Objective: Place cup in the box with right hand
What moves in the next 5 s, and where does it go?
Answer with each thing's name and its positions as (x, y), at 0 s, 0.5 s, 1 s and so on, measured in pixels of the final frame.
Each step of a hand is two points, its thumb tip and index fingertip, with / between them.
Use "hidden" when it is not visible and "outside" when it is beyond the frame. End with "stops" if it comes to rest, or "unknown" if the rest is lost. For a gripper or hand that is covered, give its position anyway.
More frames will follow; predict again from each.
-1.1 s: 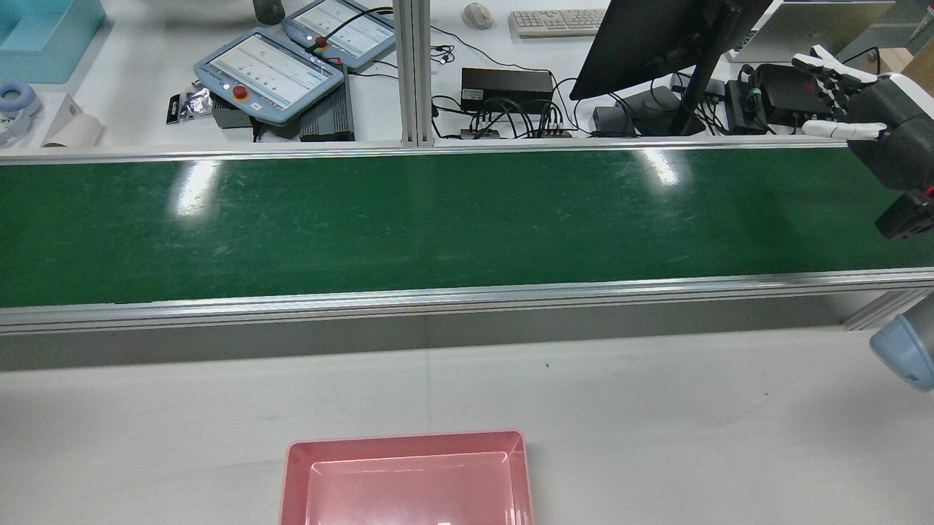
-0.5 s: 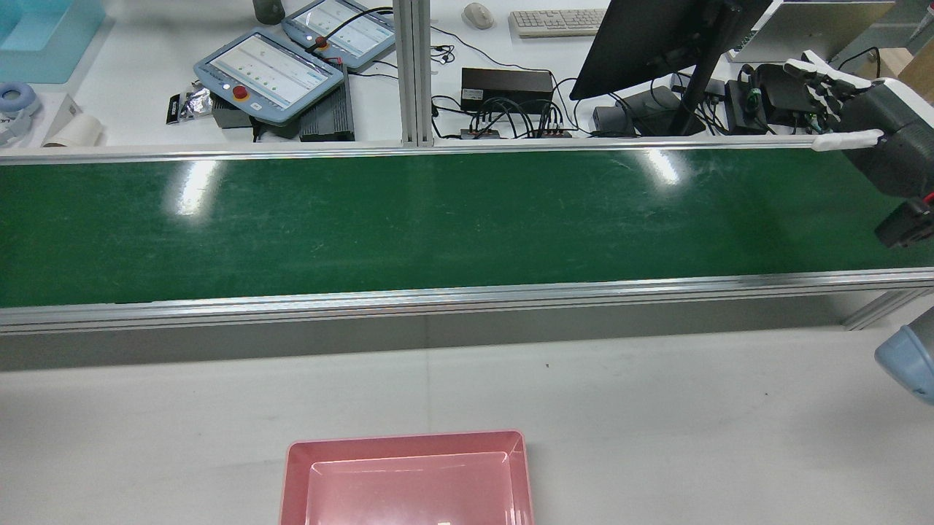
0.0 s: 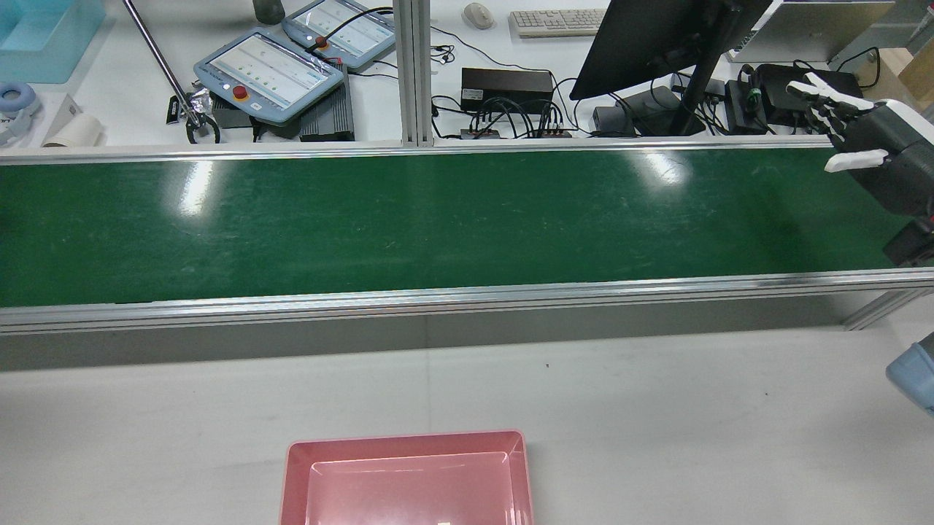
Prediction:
light blue plastic cup: hidden (25, 204) (109, 201) (194, 198) (277, 196) (362, 193) (445, 191) (521, 188) (598, 186) (669, 184) (725, 182)
long metal reacher tool: (166, 67) (162, 70) (146, 70) stops
right robot hand: (825, 166)/(788, 85) (819, 159)/(789, 86) (821, 159)/(787, 88) (814, 155)/(785, 89) (812, 163)/(779, 95) (795, 167)/(768, 105) (790, 172)/(761, 109) (794, 186)/(755, 112) (778, 190)/(746, 119) (772, 198)/(740, 126) (761, 199)/(736, 138)

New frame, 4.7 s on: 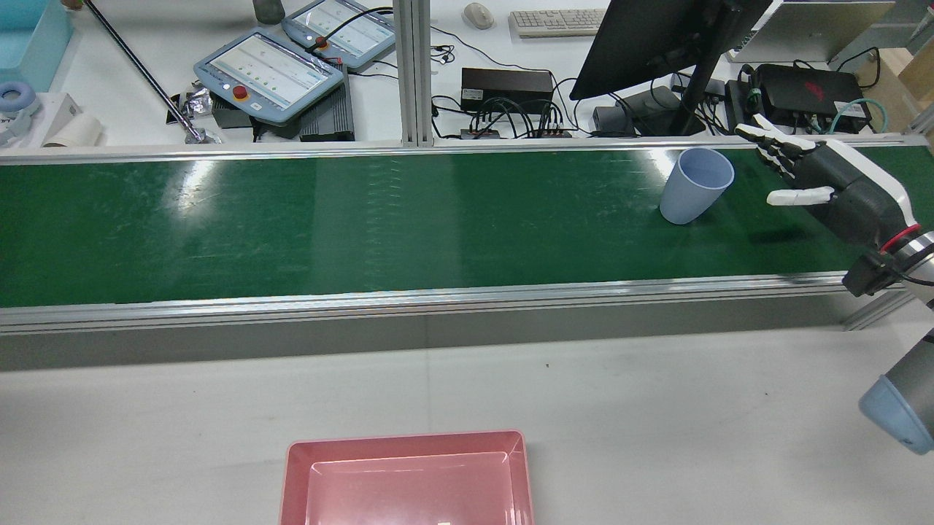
light blue plastic cup: (696, 184) (745, 181) (766, 180) (736, 182) (706, 184) (595, 326) (484, 469) (462, 507) (493, 486) (493, 481) (493, 477)
long metal reacher tool: (142, 70) (142, 70) (142, 70) (142, 70) (142, 70) (142, 70) (142, 70) (142, 70) (142, 70) (130, 41) (120, 15)
right robot hand: (768, 198)/(737, 128) (756, 199)/(736, 144) (737, 204)/(720, 156) (703, 215)/(677, 159) (670, 226)/(633, 162) (597, 367)/(519, 287) (525, 508)/(405, 413) (518, 524)/(399, 405) (633, 286)/(568, 185) (767, 204)/(723, 112) (886, 133)/(860, 47)

